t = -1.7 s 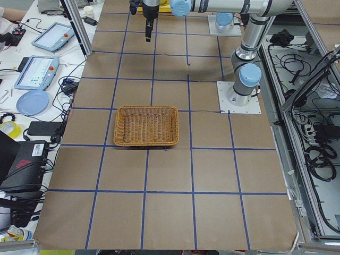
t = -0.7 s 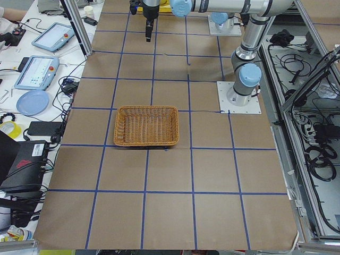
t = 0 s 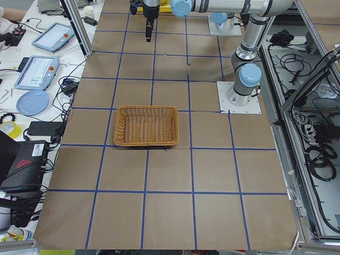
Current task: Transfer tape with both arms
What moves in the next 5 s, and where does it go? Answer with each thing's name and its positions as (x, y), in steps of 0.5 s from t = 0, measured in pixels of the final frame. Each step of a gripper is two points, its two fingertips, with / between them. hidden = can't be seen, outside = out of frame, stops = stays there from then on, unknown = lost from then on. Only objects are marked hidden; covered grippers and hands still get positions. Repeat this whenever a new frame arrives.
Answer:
yellow tape roll: hidden hidden hidden hidden (142, 15) (136, 32) (133, 42) (134, 47) (135, 50) stops
robot's right gripper: outside outside outside outside (142, 9)/(142, 8) (136, 30)/(136, 28) (133, 40)/(134, 39) (135, 44)/(135, 42) (134, 40)/(135, 35) (141, 19)/(142, 11) outside

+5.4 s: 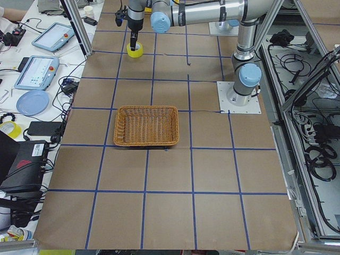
yellow tape roll: (135, 50) (135, 50) (135, 50) (134, 50) (134, 50) (134, 57) (133, 79) (132, 102) (137, 116) (139, 120) (138, 121)
robot's left gripper: (132, 52)/(134, 41) (129, 53)/(130, 43) (130, 53)/(131, 43) (134, 57)/(134, 48) (136, 56)/(136, 53) (129, 59)/(129, 56) (121, 80)/(123, 77) (124, 112)/(126, 109) (131, 126)/(133, 123) (135, 129)/(136, 126) (129, 126)/(133, 119)

